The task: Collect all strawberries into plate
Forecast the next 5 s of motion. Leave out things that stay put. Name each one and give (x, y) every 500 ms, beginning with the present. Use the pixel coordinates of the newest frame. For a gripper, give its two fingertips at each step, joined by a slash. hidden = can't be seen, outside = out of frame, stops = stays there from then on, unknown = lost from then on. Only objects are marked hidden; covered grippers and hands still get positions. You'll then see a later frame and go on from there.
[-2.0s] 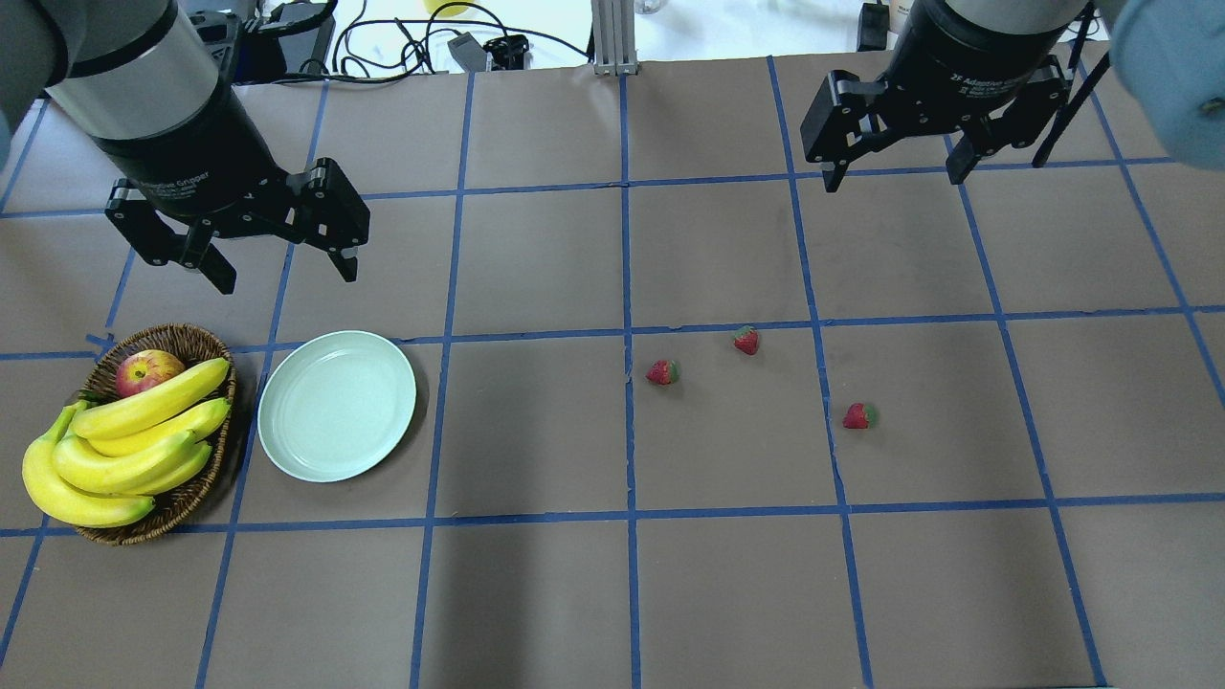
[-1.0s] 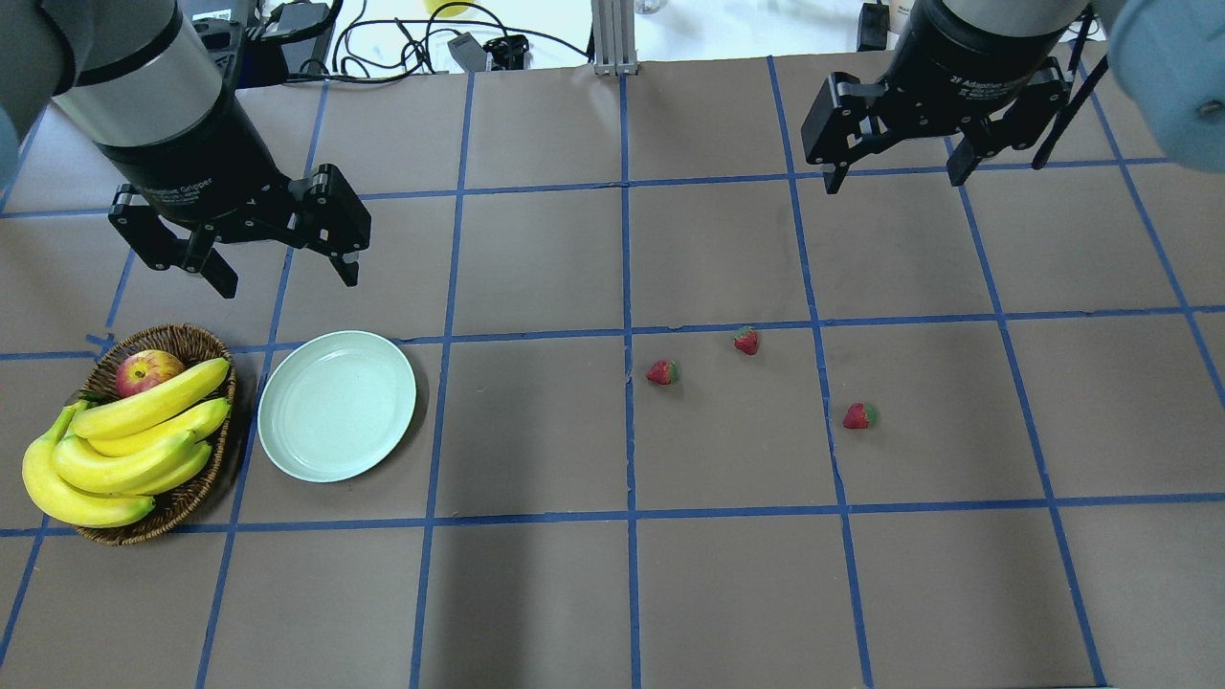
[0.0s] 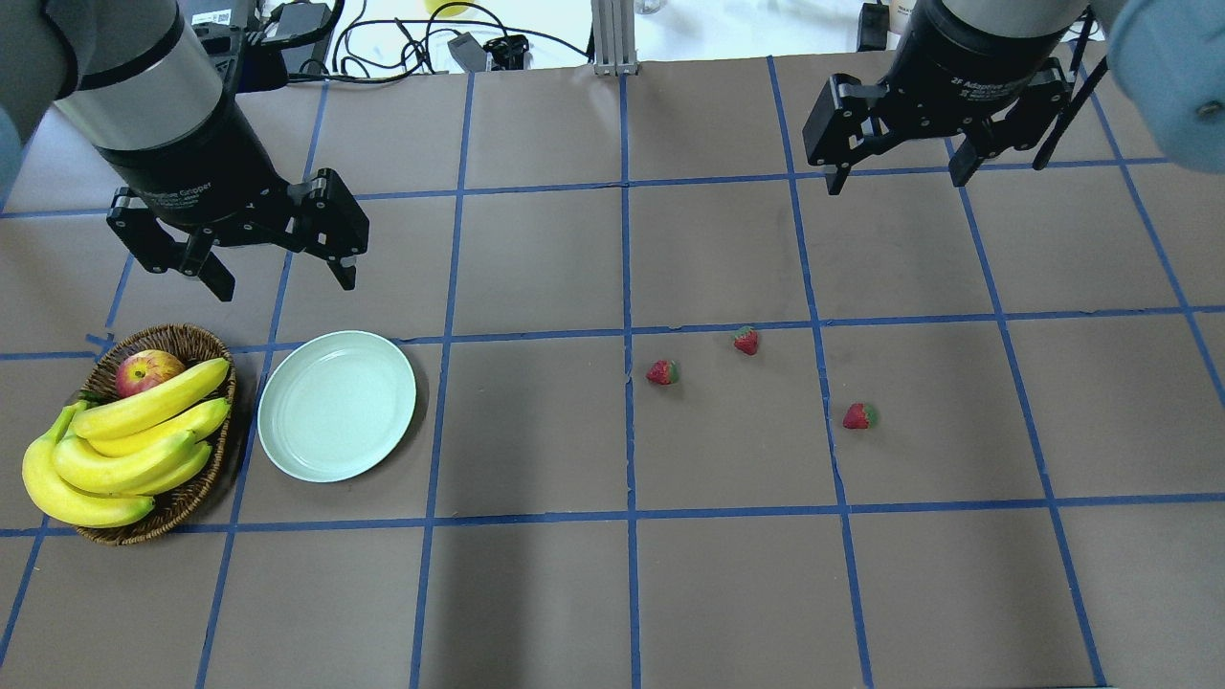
red strawberry: (662, 373) (662, 373) (662, 373) (662, 373) (662, 373) (662, 373) (662, 373) (661, 372) (643, 366) (573, 359) (524, 369)
robot's right gripper: (835, 184)/(949, 177) (831, 194)/(944, 187) (813, 218)/(917, 212) (771, 224)/(865, 225) (669, 273)/(743, 274) (639, 330)/(699, 329) (641, 366)/(697, 366) (644, 371)/(691, 371) (640, 363)/(667, 364) (574, 340)/(601, 345) (507, 368)/(535, 372)

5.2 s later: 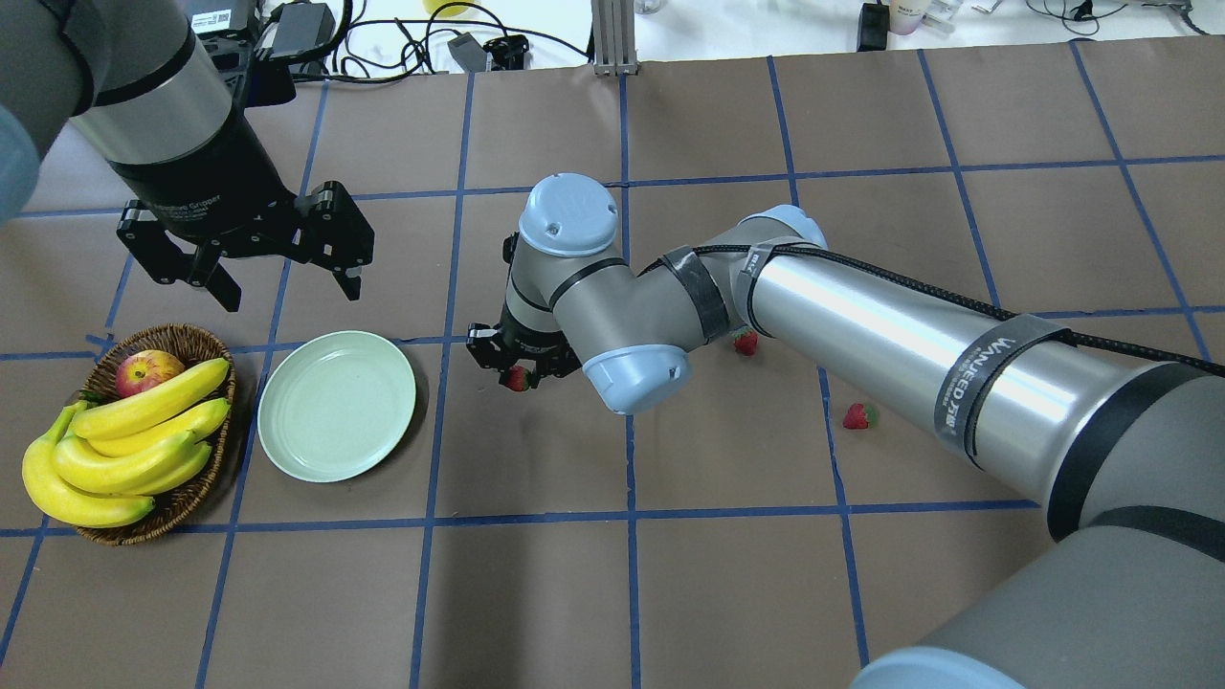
red strawberry: (515, 377) (553, 385) (586, 388) stops
red strawberry: (747, 341) (747, 341) (747, 341) (747, 341) (747, 341) (747, 341) hidden hidden hidden hidden (534, 389)
robot's right gripper: (506, 375)/(534, 379) (507, 371)/(559, 376) (561, 311)/(633, 310) (673, 290)/(743, 283) (715, 333)/(773, 323) (727, 362)/(773, 353) (741, 349)/(753, 348) (691, 337)/(702, 337) (583, 369)/(593, 370) (523, 403)/(534, 405) (550, 376)/(608, 380)

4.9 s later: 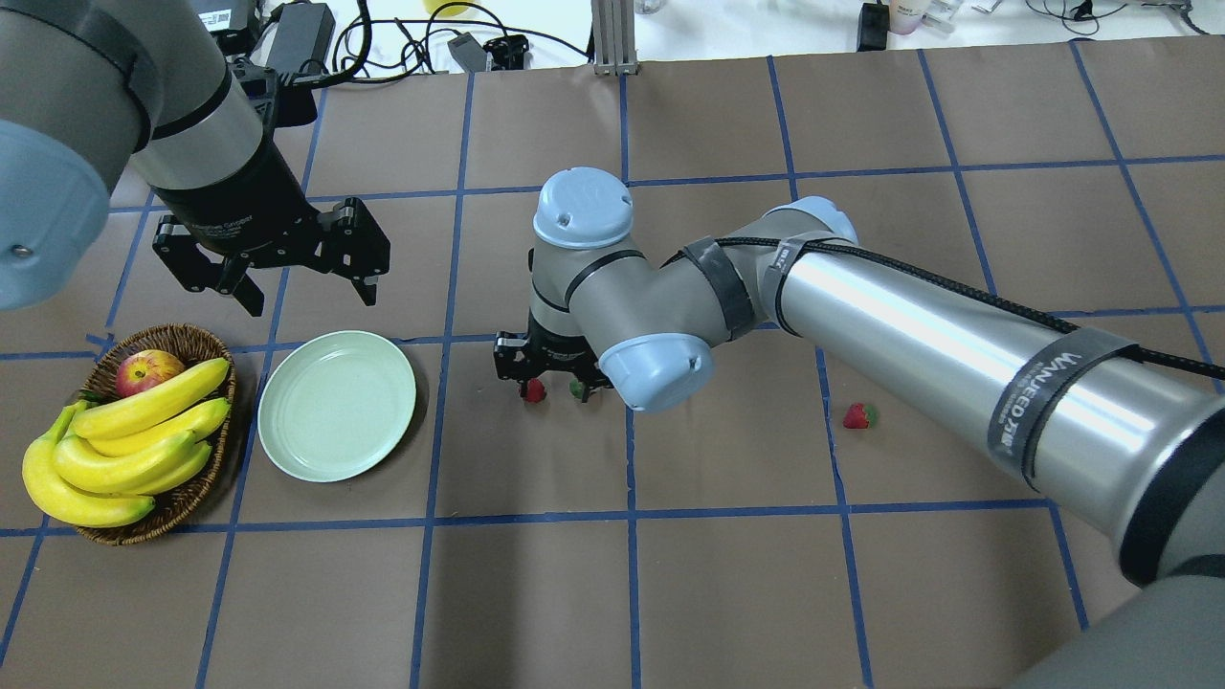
red strawberry: (859, 415) (859, 415) (859, 415) (860, 415) (864, 415) (856, 400) (839, 371) (682, 331) (546, 336) (489, 365) (490, 391)
robot's right gripper: (528, 390)/(578, 395) (665, 322)/(737, 318) (814, 367)/(888, 358) (843, 412)/(914, 404) (841, 420)/(902, 413) (851, 419)/(881, 416) (829, 383)/(857, 381) (676, 324)/(704, 327) (522, 331)/(549, 339) (473, 368)/(500, 375) (467, 372)/(515, 383)

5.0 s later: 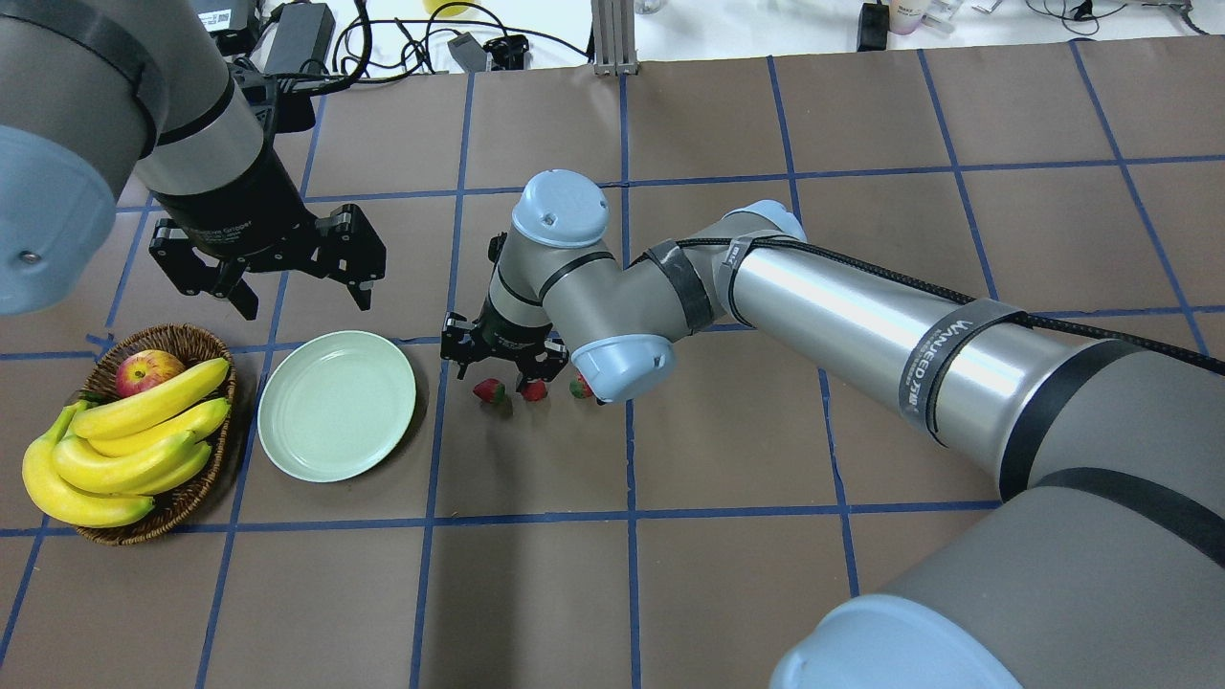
robot's left gripper: (260, 311)/(363, 301) (262, 310)/(364, 299) (258, 314)/(360, 302) (320, 315)/(409, 301) (390, 312)/(465, 313) (457, 341)/(521, 354) (486, 361)/(544, 381) (499, 371)/(554, 392) (508, 386)/(547, 402) (520, 375)/(539, 382) (457, 317)/(477, 323)
robot's right gripper: (467, 371)/(518, 383) (491, 356)/(563, 364) (620, 306)/(698, 304) (745, 266)/(837, 268) (819, 248)/(926, 251) (826, 175)/(940, 180) (823, 163)/(936, 168) stops

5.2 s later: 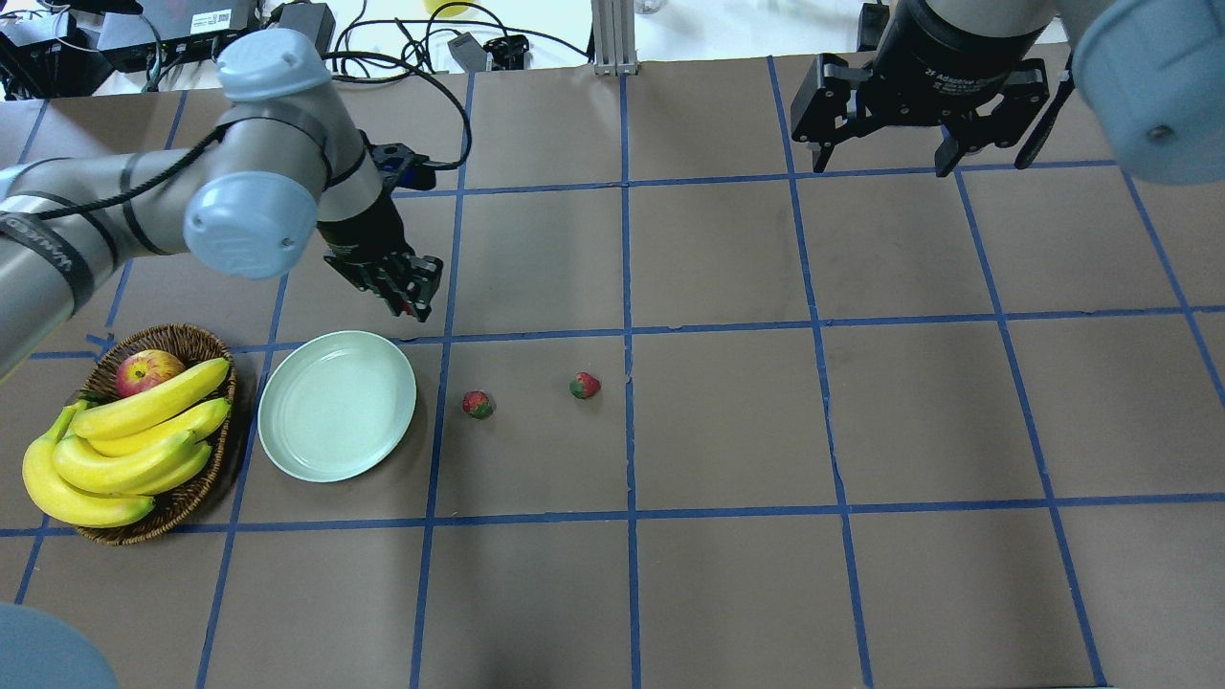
red strawberry: (478, 404) (478, 404) (478, 404) (478, 404) (478, 404) (478, 404) (478, 404) (478, 404) (478, 404) (480, 404) (446, 373)
robot's left gripper: (403, 312)/(424, 316) (323, 355)/(345, 356) (306, 401)/(328, 400) (285, 390)/(338, 387) (348, 353)/(416, 336) (439, 378)/(501, 342) (455, 415)/(515, 376) (450, 419)/(510, 383) (456, 422)/(506, 392) (470, 418)/(497, 402) (469, 397)/(490, 385)

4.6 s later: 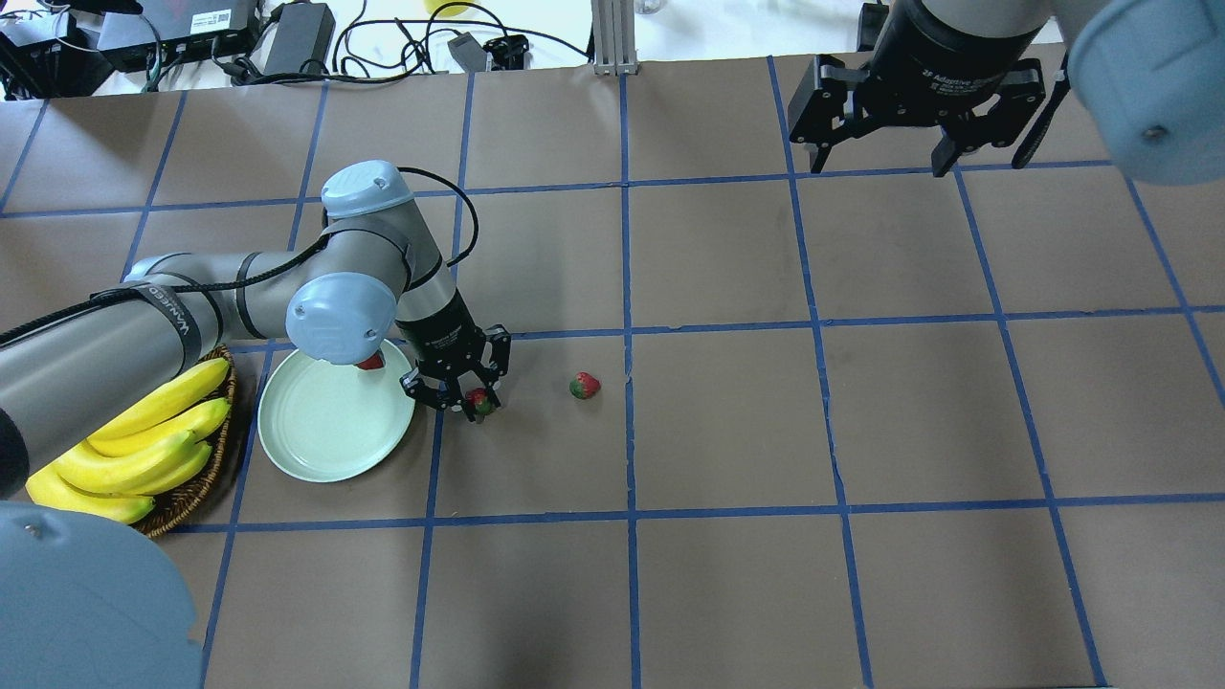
red strawberry: (480, 404) (437, 365) (395, 329) (367, 374) (340, 419) (327, 446) stops
robot's left gripper: (473, 416)/(494, 403) (466, 382)/(487, 370) (383, 344)/(407, 335) (316, 390)/(341, 382) (317, 410)/(343, 401) (291, 392)/(362, 365) (367, 335)/(432, 303) (476, 330)/(544, 316) (523, 340)/(586, 345) (538, 353)/(595, 369) (549, 375)/(602, 392)

